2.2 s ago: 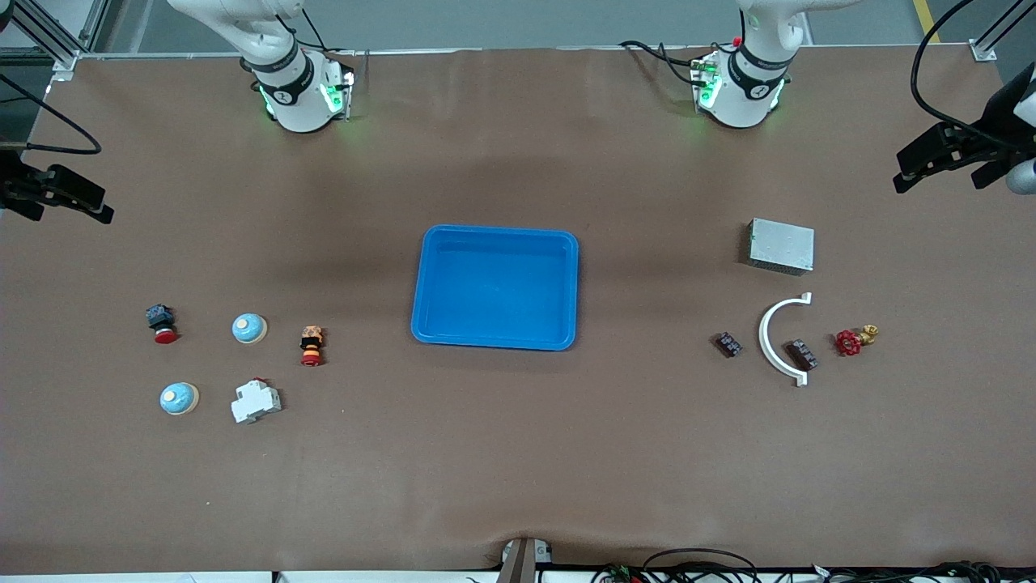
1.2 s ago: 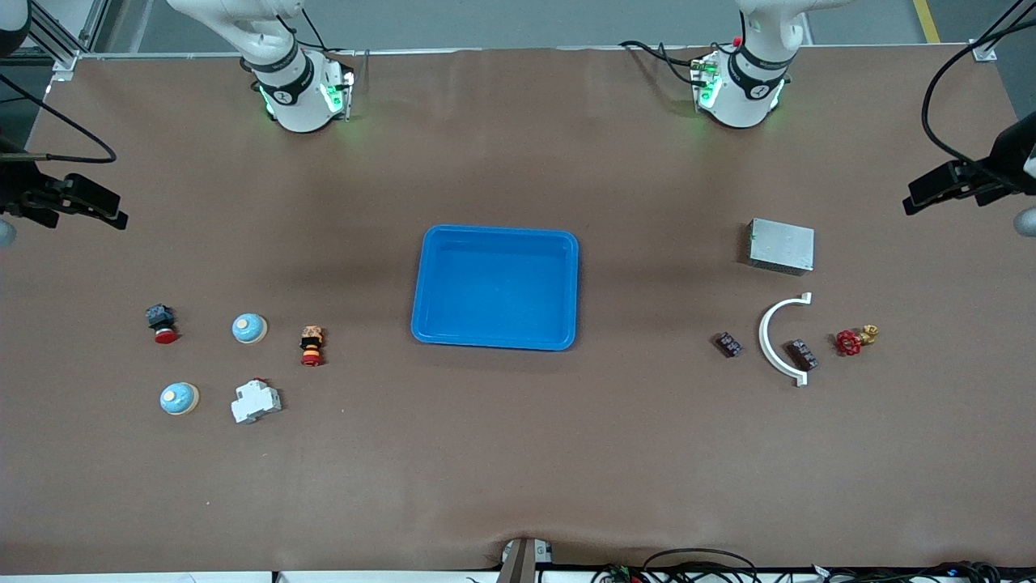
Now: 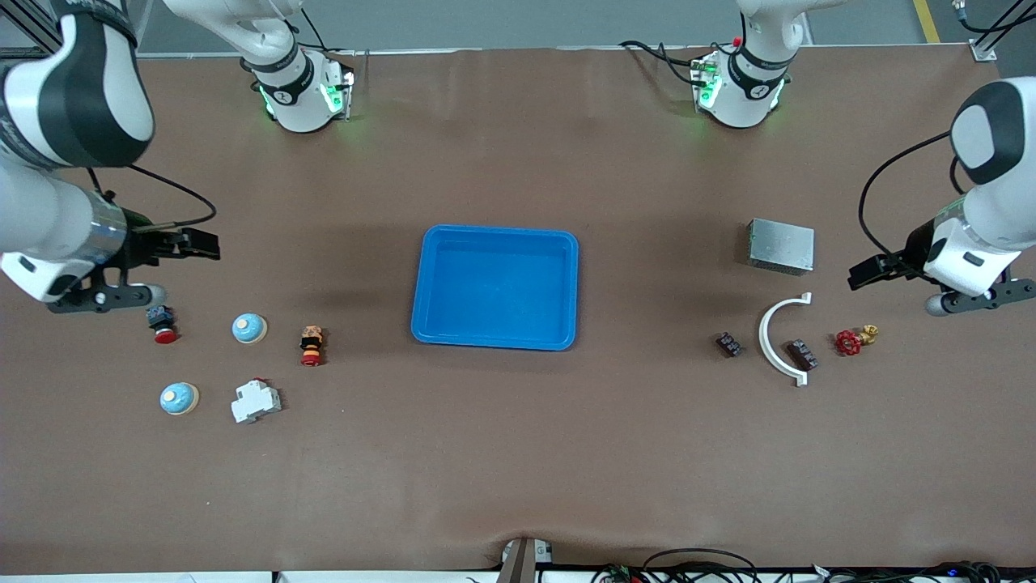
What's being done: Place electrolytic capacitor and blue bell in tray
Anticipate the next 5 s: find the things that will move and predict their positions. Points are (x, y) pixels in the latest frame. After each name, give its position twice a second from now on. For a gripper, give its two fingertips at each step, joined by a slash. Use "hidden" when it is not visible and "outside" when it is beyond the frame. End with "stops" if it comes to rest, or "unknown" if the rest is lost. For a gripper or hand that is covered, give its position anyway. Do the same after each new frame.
black electrolytic capacitor: (803, 353) (803, 353) (803, 353) (803, 353) (803, 353) (803, 353) (805, 353) (813, 348) (803, 334) (747, 330) (692, 326)
robot's left gripper: (852, 286)/(903, 276) (827, 317)/(863, 302) (804, 335)/(831, 321) (797, 345)/(817, 332) (793, 356)/(813, 342) (791, 359)/(808, 346) (794, 359)/(804, 352) (805, 350)/(816, 342) (794, 335)/(805, 326) (735, 330)/(747, 322) (677, 325)/(689, 316)
robot's right gripper: (162, 259)/(218, 253) (213, 285)/(262, 278) (210, 309)/(256, 294) (207, 318)/(250, 297) (213, 324)/(255, 302) (209, 335)/(248, 311) (213, 334)/(251, 310) (219, 341)/(256, 317) (220, 344)/(258, 321) (222, 341)/(259, 318) (232, 339)/(257, 323)

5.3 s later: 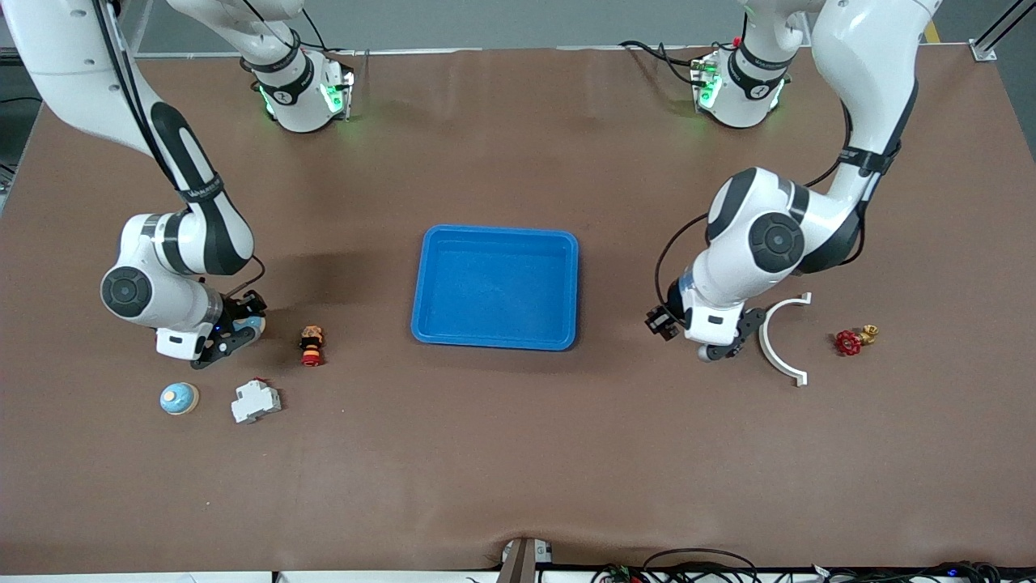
light blue bell: (249, 325) (307, 299) (381, 273) (435, 264) (454, 260) stops
black electrolytic capacitor: (660, 324) (641, 325) (630, 323) (613, 315) (595, 311) hidden hidden hidden hidden hidden hidden
robot's left gripper: (652, 325)/(664, 316) (630, 325)/(642, 317) (624, 322)/(636, 314) (619, 317)/(632, 311) (587, 317)/(601, 313) (595, 317)/(608, 313) (601, 314)/(615, 311) (586, 308)/(601, 305) (543, 272)/(556, 267) (531, 260)/(549, 254) (557, 286)/(596, 266)
robot's right gripper: (235, 329)/(260, 314) (287, 295)/(318, 288) (371, 266)/(401, 267) (430, 257)/(458, 261) (441, 249)/(468, 254) (441, 254)/(468, 259) (443, 255)/(469, 259) (444, 254)/(470, 259) (433, 245)/(472, 252) (374, 239)/(419, 237) (255, 275)/(304, 261)

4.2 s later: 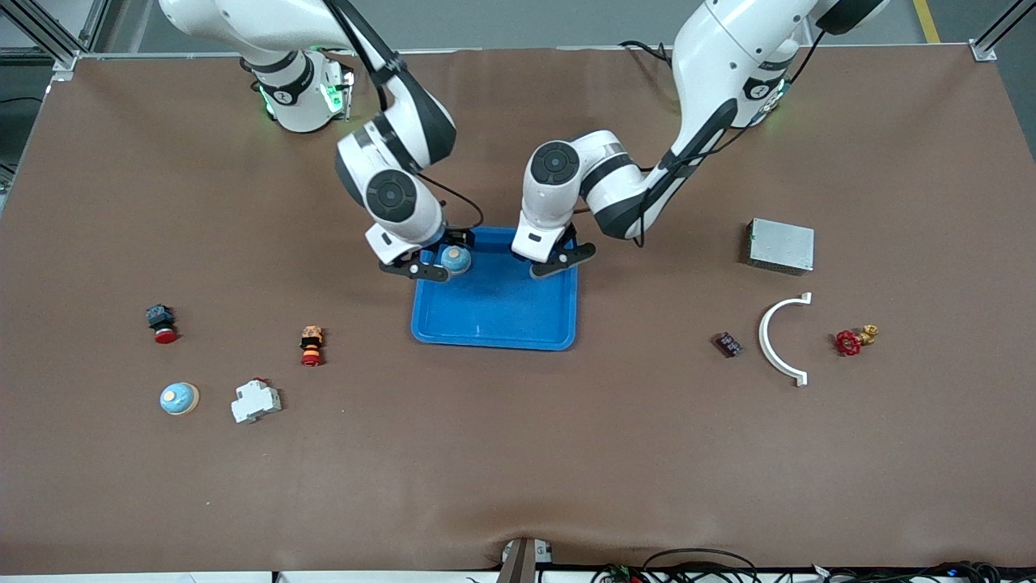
light blue bell: (178, 398) (178, 398) (178, 398) (178, 398) (180, 398) (181, 398) (181, 398) (181, 398) (181, 398) (189, 398) (199, 398)
black electrolytic capacitor: (728, 343) hidden hidden hidden hidden (728, 343) (718, 346) (646, 334) (562, 319) (537, 318) (533, 321)
robot's left gripper: (532, 259)/(544, 254) (531, 268)/(558, 257) (607, 314)/(646, 290) (713, 348)/(748, 320) (713, 350)/(741, 324) (723, 344)/(734, 332) (720, 345)/(730, 335) (648, 337)/(656, 326) (557, 318)/(564, 305) (524, 315)/(531, 303) (528, 336)/(544, 306)
robot's right gripper: (420, 236)/(461, 242) (325, 249)/(372, 242) (219, 292)/(267, 274) (168, 345)/(213, 321) (148, 385)/(193, 358) (151, 400)/(194, 374) (154, 406)/(195, 379) (155, 407)/(197, 381) (157, 406)/(198, 381) (166, 404)/(194, 386) (183, 403)/(211, 385)

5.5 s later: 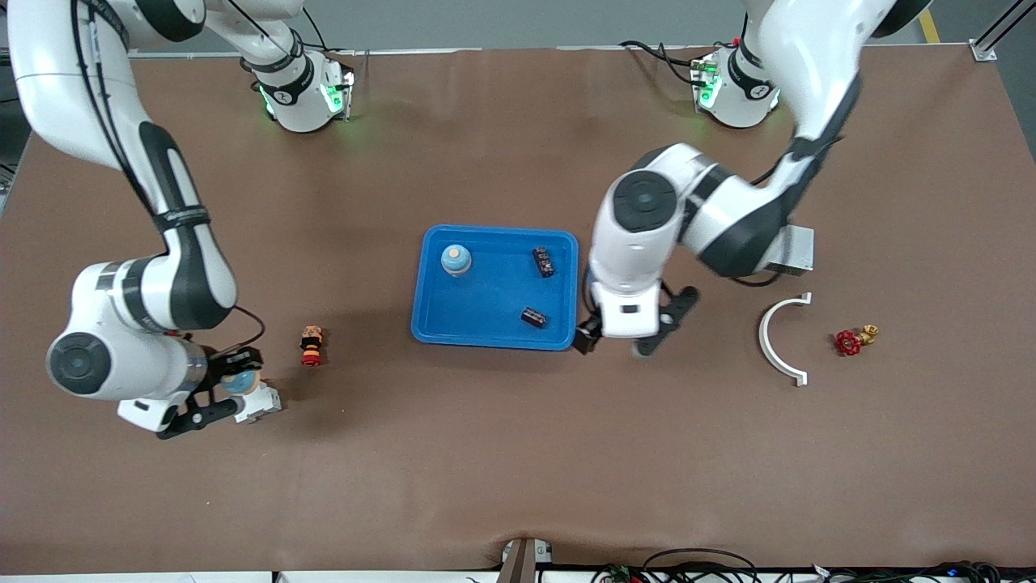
light blue bell: (241, 381) (321, 360) (389, 342) (426, 328) (442, 318) stops
robot's left gripper: (587, 345)/(620, 309) (711, 313)/(758, 279) (837, 280)/(901, 261) (874, 247)/(945, 232) (876, 204)/(945, 193) (868, 190)/(937, 180) stops
robot's right gripper: (224, 377)/(256, 365) (305, 352)/(338, 349) (380, 331)/(413, 333) (418, 318)/(448, 323) (430, 300)/(459, 306) (436, 299)/(464, 304) (434, 302)/(462, 308) (434, 304)/(462, 310) (423, 297)/(464, 306) (392, 253)/(440, 263) (339, 181)/(393, 186)

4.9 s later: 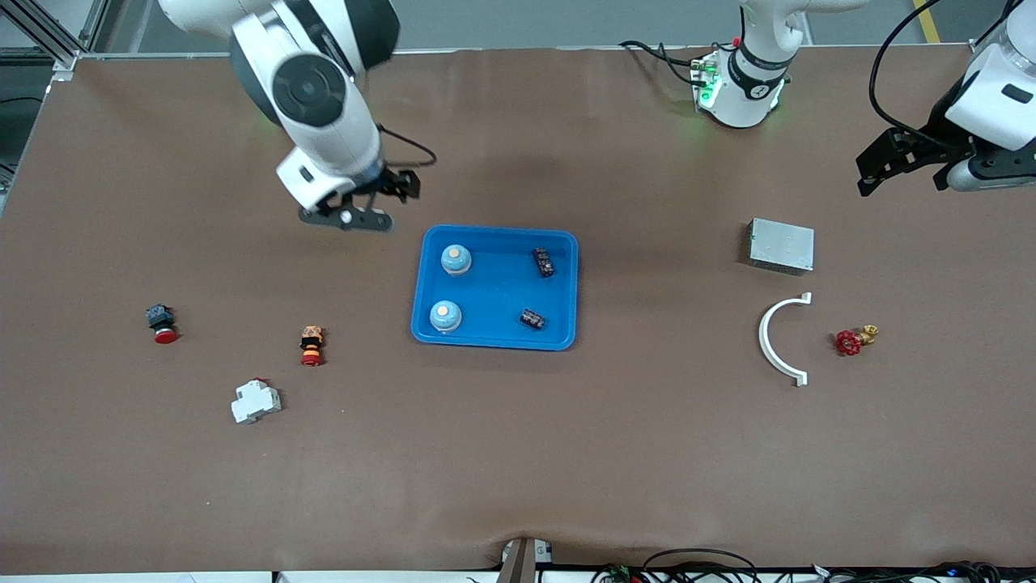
robot's right gripper: (351, 193)/(404, 198) (246, 154)/(304, 151) (124, 187)/(183, 185) (71, 235)/(135, 232) (41, 239)/(109, 237) (55, 233)/(119, 234) (68, 220)/(130, 224) stops

